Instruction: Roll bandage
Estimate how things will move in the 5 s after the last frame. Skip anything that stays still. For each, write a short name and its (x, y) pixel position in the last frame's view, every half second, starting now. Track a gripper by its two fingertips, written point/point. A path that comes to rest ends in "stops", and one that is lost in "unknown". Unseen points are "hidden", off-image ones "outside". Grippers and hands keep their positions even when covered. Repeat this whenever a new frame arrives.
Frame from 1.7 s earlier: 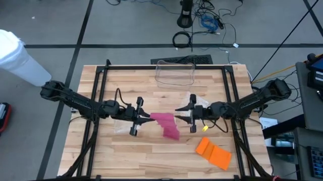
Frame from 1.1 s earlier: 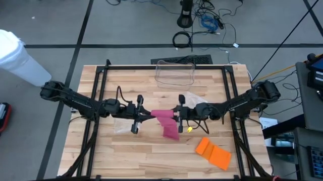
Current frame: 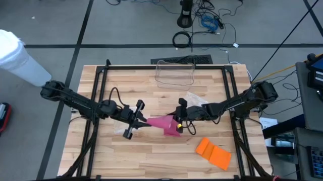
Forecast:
robot's left gripper: (152, 124)/(152, 125) (154, 120)/(154, 121) (155, 118)/(155, 119) (152, 126)/(152, 127) (154, 125)/(154, 126) (156, 121)/(156, 122) (156, 119)/(156, 120) stops
robot's right gripper: (166, 115)/(166, 115) (168, 124)/(168, 117) (169, 116)/(169, 112) (169, 109)/(169, 109) (171, 107)/(171, 106) (175, 120)/(175, 114) (175, 122)/(175, 116) (171, 124)/(171, 119) (171, 122)/(171, 118) (172, 120)/(172, 116) (172, 119)/(172, 114)

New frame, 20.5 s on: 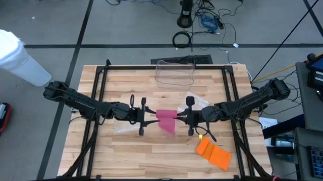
robot's right gripper: (173, 116)/(173, 116) (172, 118)/(172, 116) (172, 123)/(171, 119) (171, 120)/(171, 119) (172, 119)/(172, 119) (173, 119)/(173, 118) (172, 123)/(172, 120) (173, 115)/(173, 114) (174, 115)/(174, 115) (173, 122)/(173, 118) (173, 119)/(173, 117)

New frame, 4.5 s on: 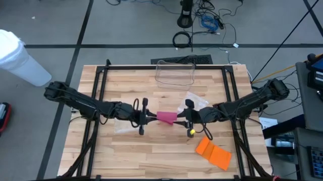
robot's right gripper: (173, 122)/(173, 118) (173, 119)/(173, 117) (174, 117)/(174, 117) (174, 115)/(174, 115) (174, 116)/(174, 116) (174, 122)/(174, 116) (173, 118)/(173, 117) (174, 113)/(174, 113) (174, 113)/(174, 113) (173, 117)/(174, 113) (172, 116)/(173, 113)

